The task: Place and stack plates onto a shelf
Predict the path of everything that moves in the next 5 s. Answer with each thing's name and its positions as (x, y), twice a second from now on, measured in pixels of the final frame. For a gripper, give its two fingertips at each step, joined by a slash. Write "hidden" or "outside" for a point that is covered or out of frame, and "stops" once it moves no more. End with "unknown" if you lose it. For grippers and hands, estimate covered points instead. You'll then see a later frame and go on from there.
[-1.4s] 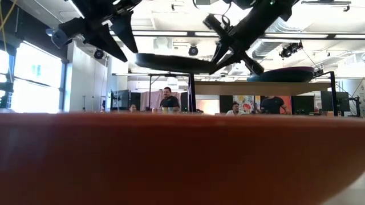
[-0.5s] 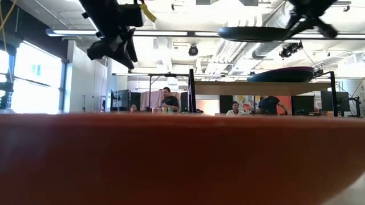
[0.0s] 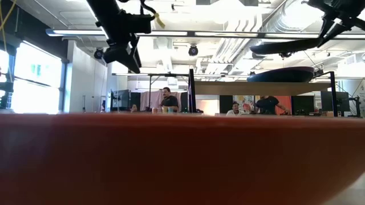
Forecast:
black plate: (286, 47) (283, 55) (280, 63) (278, 66) (278, 69) stops
robot's left gripper: (141, 67)/(140, 72) (139, 71)/(139, 76) (137, 72)/(137, 77) (137, 72)/(137, 77) (137, 72)/(137, 77) (124, 87)/(125, 88) (102, 90)/(106, 90) (84, 85)/(83, 83) (48, 76)/(27, 70) (48, 79)/(21, 74) (29, 124)/outside
robot's right gripper: (315, 47)/(315, 47) (311, 54)/(311, 54) (306, 62)/(306, 62) (305, 63)/(307, 63) (303, 60)/(311, 62) (286, 46)/(293, 50) (266, 38)/(271, 44) (251, 35)/(256, 42) (246, 28)/(251, 36) (251, 18)/(255, 28) (253, 16)/(257, 25)

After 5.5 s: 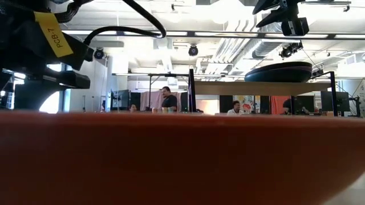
blue plate: hidden hidden hidden (60, 62) (147, 59) (165, 55) (188, 48) (188, 45) (190, 45) (205, 51) (223, 35)
robot's left gripper: (15, 140)/outside outside (36, 62)/(36, 62) (82, 46)/(82, 46) (128, 48)/(128, 48) (140, 46)/(140, 46) (156, 41)/(156, 41) (157, 42)/(158, 41) (160, 43)/(164, 39) (164, 11)/(168, 3) outside
robot's right gripper: (253, 15)/(257, 25) (251, 22)/(254, 31) (228, 24)/(231, 33) (214, 6)/(214, 18) (205, 27)/(208, 36) (207, 34)/(210, 42) (214, 43)/(216, 48) (215, 46)/(216, 46) (217, 47)/(217, 47) (228, 52)/(228, 52) (243, 37)/(243, 37)

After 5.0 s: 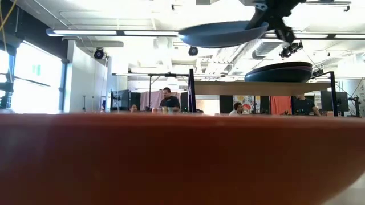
blue plate: (223, 35) (261, 31) (276, 52) (276, 62) (276, 64) (278, 64) (279, 64) (278, 68) stops
robot's left gripper: outside (134, 5)/(136, 3) (125, 16)/(127, 15) stops
robot's right gripper: (243, 37)/(243, 37) (281, 33)/(281, 33) (298, 53)/(299, 53) (296, 61)/(296, 61) (296, 62)/(299, 64) (294, 56)/(302, 61) (303, 55)/(311, 60) (286, 40)/(292, 47) (244, 28)/(248, 37) (244, 47)/(251, 51) (246, 67)/(254, 70)

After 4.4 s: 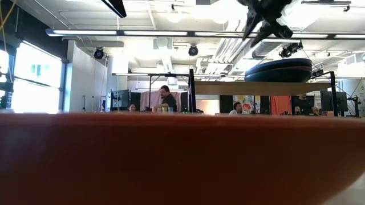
dark green plate: hidden hidden hidden hidden hidden hidden hidden hidden hidden (72, 94) (100, 72)
robot's left gripper: (124, 18)/(126, 18) (124, 18)/(126, 18) (124, 18)/(126, 18) (122, 19)/(124, 19) (93, 48)/(95, 47) (67, 79)/(71, 78) (64, 99)/(69, 97) (63, 122)/(68, 122) (59, 134)/(63, 135) (69, 107)/(69, 107) (81, 68)/(81, 68)
robot's right gripper: (243, 42)/(250, 47) (243, 64)/(250, 67) (253, 71)/(260, 72) (246, 67)/(254, 69) (220, 41)/(227, 48) (223, 40)/(229, 47) (224, 40)/(230, 48) (225, 41)/(231, 48) (226, 40)/(232, 47) (224, 39)/(229, 46) (206, 37)/(213, 46)

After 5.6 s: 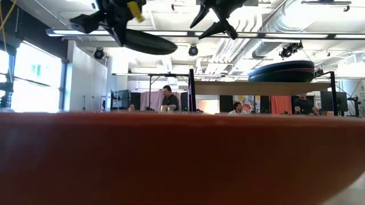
dark green plate: (143, 42) (153, 42) (164, 42) (174, 42) (191, 48) (209, 55) (226, 62) (222, 73) (221, 75) stops
robot's left gripper: (124, 45)/(124, 45) (149, 43)/(148, 43) (155, 43)/(155, 43) (157, 49)/(156, 49) (165, 39)/(162, 43) (161, 33)/(159, 38) (151, 34)/(151, 38) (148, 39)/(149, 43) (148, 40)/(148, 43) (148, 40)/(148, 43) (148, 46)/(148, 48)
robot's right gripper: (191, 28)/(198, 37) (191, 29)/(199, 38) (196, 35)/(200, 39) (201, 39)/(201, 39) (210, 48)/(210, 48) (229, 54)/(229, 54) (249, 55)/(249, 55) (243, 69)/(243, 69) (241, 75)/(241, 75) (241, 76)/(244, 76) (234, 61)/(238, 63)

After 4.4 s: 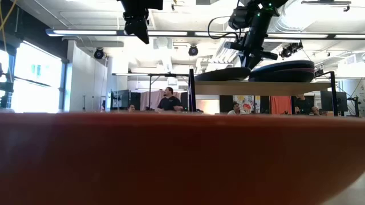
robot's left gripper: (148, 40)/(148, 43) (148, 42)/(148, 45) (150, 56)/(152, 55) (151, 74)/(156, 72) (150, 106)/(155, 106) (155, 117)/(160, 117) (154, 127)/(158, 128) (157, 127)/(158, 127) (157, 122)/(157, 122) (152, 87)/(152, 87) (147, 55)/(147, 55)
robot's right gripper: (242, 76)/(243, 76) (237, 68)/(241, 70) (227, 42)/(230, 45) (223, 26)/(227, 31) (226, 20)/(229, 26) (226, 21)/(229, 26) (226, 21)/(229, 26) (225, 22)/(228, 27) (225, 22)/(228, 27) (221, 22)/(228, 30) (206, 32)/(212, 39)

